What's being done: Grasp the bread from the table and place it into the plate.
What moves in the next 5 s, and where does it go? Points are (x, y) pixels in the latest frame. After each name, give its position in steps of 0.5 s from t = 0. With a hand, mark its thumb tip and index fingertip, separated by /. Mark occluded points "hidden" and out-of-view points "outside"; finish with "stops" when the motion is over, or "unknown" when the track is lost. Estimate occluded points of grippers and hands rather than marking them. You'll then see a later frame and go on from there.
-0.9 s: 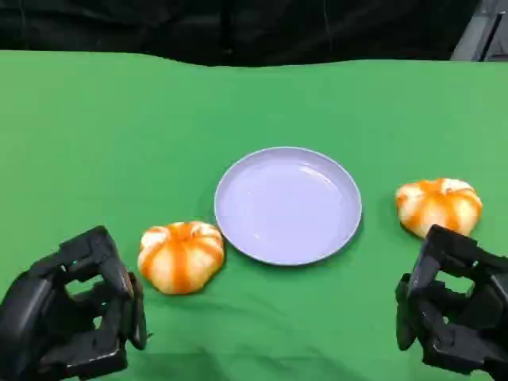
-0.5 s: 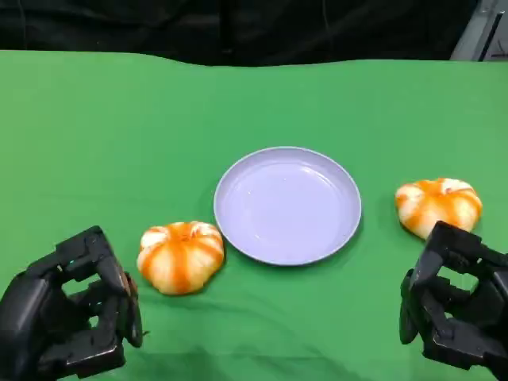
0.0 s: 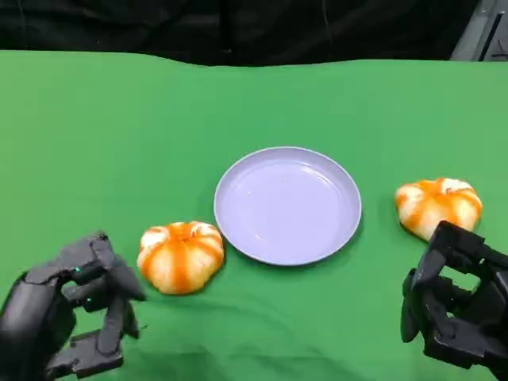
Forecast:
orange-striped bread roll: (181, 257) (181, 257) (181, 256) (181, 256) (185, 253) (185, 249) (174, 241) (164, 233) (171, 227) (205, 224) (240, 221)
left robot hand: (121, 295)/(143, 298) (190, 322)/(202, 232) (179, 301)/(189, 222) (168, 279)/(176, 213) (185, 281)/(188, 221) (197, 279)/(195, 227) (188, 265)/(184, 223) (179, 252)/(173, 219) (190, 235)/(185, 210) (231, 212)/(231, 193) (272, 189)/(277, 176)
right robot hand: (423, 292)/(417, 284) (431, 289)/(424, 281) (431, 288)/(424, 280) (432, 287)/(425, 279) (431, 287)/(424, 279) (431, 287)/(424, 279) (433, 287)/(426, 279) (434, 286)/(427, 278) (433, 287)/(426, 280) (428, 292)/(421, 284) (423, 296)/(415, 289)

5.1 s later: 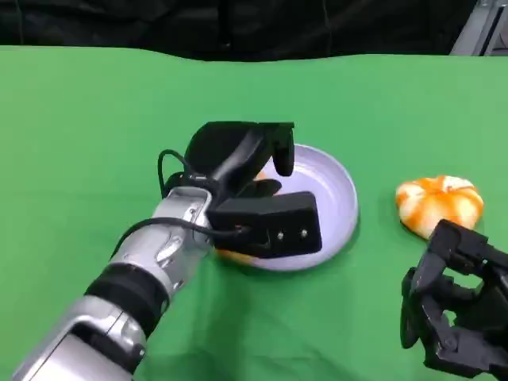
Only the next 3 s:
orange-striped bread roll: (247, 220) (258, 226) (263, 228) stops
left robot hand: (280, 185)/(286, 173) (272, 195)/(300, 147) (276, 199)/(299, 129) (287, 200)/(290, 119) (275, 206)/(280, 130) (218, 225)/(231, 182) (160, 243)/(182, 233)

